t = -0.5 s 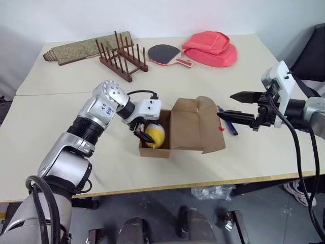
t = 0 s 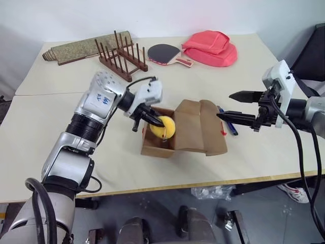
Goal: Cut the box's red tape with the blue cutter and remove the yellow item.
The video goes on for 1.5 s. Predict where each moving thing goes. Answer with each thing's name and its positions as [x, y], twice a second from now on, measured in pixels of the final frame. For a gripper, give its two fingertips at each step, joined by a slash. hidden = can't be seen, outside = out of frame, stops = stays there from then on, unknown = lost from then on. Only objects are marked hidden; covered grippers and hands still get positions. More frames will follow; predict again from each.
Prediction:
yellow and white round toy: [162, 127] [123, 90] [89, 109] [89, 120]
left gripper: [165, 127]/[164, 118] [124, 89]/[121, 83] [92, 108]/[87, 103] [99, 117]/[84, 104]
right gripper: [216, 114]/[229, 97] [212, 110]/[218, 85] [206, 106]/[208, 82] [215, 109]/[218, 87]

